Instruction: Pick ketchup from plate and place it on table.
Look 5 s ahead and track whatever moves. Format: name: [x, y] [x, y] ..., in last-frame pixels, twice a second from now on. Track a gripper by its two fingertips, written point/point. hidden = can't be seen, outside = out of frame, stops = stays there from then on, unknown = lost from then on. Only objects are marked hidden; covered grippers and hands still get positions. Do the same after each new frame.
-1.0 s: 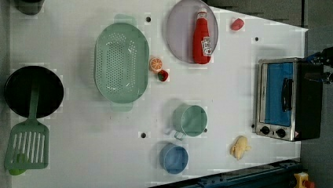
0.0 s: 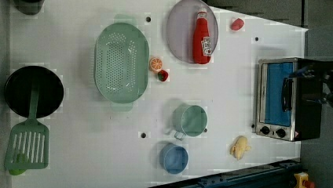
red ketchup bottle: [202, 39] [202, 39] [202, 39] [202, 39] [201, 39] [201, 39] [201, 38] [202, 38] [239, 35] [272, 36] [257, 59]
robot gripper: [288, 76]/[302, 98] [251, 71]/[268, 86] [227, 62]/[245, 70] [215, 46]/[234, 52] [198, 42]/[215, 45] [187, 43]/[207, 45] [191, 39]/[207, 41] [191, 39]/[207, 41] [227, 33]/[246, 35] [260, 31]/[282, 34] [246, 55]/[266, 57]

